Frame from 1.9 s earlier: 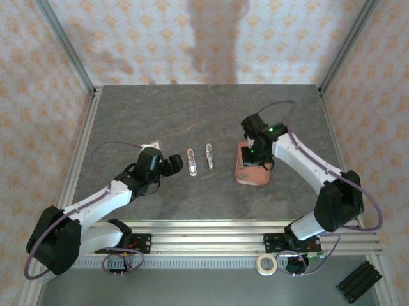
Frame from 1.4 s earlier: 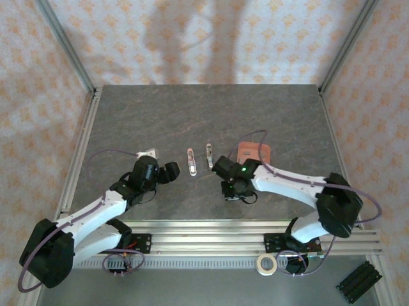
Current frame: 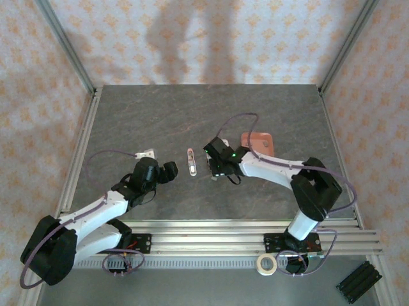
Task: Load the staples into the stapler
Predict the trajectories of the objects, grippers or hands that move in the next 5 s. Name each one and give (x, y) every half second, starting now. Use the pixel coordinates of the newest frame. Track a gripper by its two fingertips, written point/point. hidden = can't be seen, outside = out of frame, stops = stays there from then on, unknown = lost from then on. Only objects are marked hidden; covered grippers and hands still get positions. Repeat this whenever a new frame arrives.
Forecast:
silver staple strip: (214, 178) hidden hidden hidden hidden hidden hidden hidden (208, 171) (206, 170) (201, 172)
robot's left gripper: (158, 169)/(174, 165) (158, 170)/(174, 166) (158, 170)/(174, 166) (158, 169)/(173, 165) (158, 170)/(173, 166) (158, 170)/(173, 165) (158, 169)/(173, 166) (167, 154)/(183, 158) (182, 150)/(194, 161) (191, 152)/(199, 167) (197, 161)/(201, 177)
robot's right gripper: (217, 167)/(221, 166) (211, 170)/(218, 169) (211, 179)/(219, 174) (210, 179)/(215, 175) (212, 178)/(217, 175) (214, 180)/(219, 176) (216, 178)/(219, 177) (211, 171)/(214, 170) (212, 168)/(215, 168) (210, 171)/(213, 171) (203, 172)/(205, 173)

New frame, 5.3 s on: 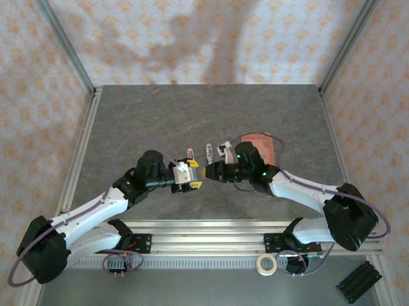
robot's left gripper: (198, 166)/(201, 181) (199, 167)/(202, 181) (201, 170)/(202, 182) (201, 172)/(202, 181) (201, 174)/(202, 179) (202, 180)/(202, 185) (200, 192)/(199, 197) (206, 191)/(204, 195) (210, 194)/(208, 199) (212, 192)/(209, 200) (216, 179)/(214, 192)
robot's right gripper: (202, 173)/(204, 173) (201, 175)/(203, 175) (201, 175)/(202, 175) (200, 175)/(202, 176) (200, 175)/(202, 176) (220, 162)/(225, 164) (250, 160)/(256, 164) (257, 159)/(264, 163) stops

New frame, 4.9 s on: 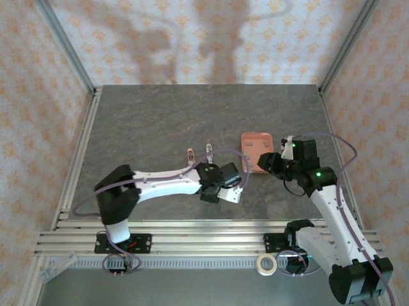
robot's left gripper: (217, 184)/(214, 195) (192, 157)/(202, 172) (172, 157)/(190, 162) (163, 162)/(182, 162) (159, 169)/(178, 167) (158, 169)/(177, 167) (157, 169)/(176, 167) (157, 168)/(176, 167) (157, 167)/(176, 165) (154, 165)/(174, 161) (151, 164)/(171, 159)
robot's right gripper: (259, 161)/(266, 165) (248, 168)/(256, 172) (231, 180)/(240, 182) (219, 187)/(229, 189) (216, 190)/(224, 192) (210, 191)/(217, 193) (211, 194)/(216, 195) (214, 193)/(217, 193) (215, 176)/(218, 177) (216, 169)/(219, 168) (210, 160)/(213, 160)

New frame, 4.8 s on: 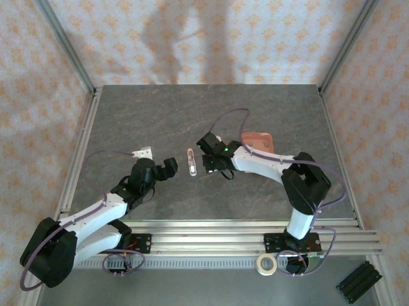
robot's left gripper: (153, 164)/(172, 159) (151, 162)/(172, 158) (152, 162)/(172, 157) (152, 162)/(172, 157) (152, 162)/(172, 158) (154, 157)/(174, 153) (157, 157)/(176, 153) (160, 161)/(179, 157) (162, 163)/(181, 160) stops
robot's right gripper: (211, 164)/(214, 163) (210, 159)/(213, 159) (210, 160)/(212, 160) (210, 161)/(212, 161) (208, 161)/(213, 161) (206, 153)/(215, 153) (216, 162)/(226, 163) (218, 164)/(228, 166) (214, 172)/(223, 173) (212, 162)/(218, 163) (211, 162)/(214, 163)

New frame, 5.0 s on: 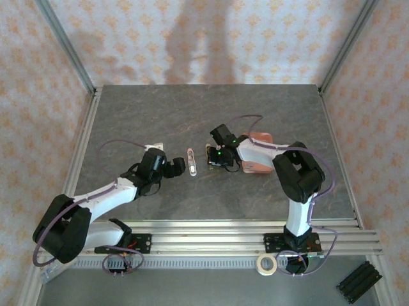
robot's right gripper: (211, 162)/(214, 163) (213, 153)/(221, 155) (242, 150)/(251, 153) (253, 157)/(262, 160) (254, 152)/(263, 155) (248, 146)/(257, 148) (248, 155)/(255, 159) (247, 155)/(252, 158) (247, 157)/(252, 160) stops

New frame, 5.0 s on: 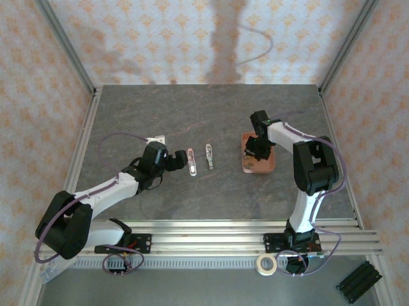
robot's right gripper: (250, 157)/(252, 158) (252, 153)/(254, 153) (248, 155)/(254, 158) (248, 156)/(252, 160) (248, 156)/(251, 159) (249, 152)/(251, 153) (253, 156)/(255, 156) (251, 151)/(253, 150) (250, 149)/(256, 149) stops

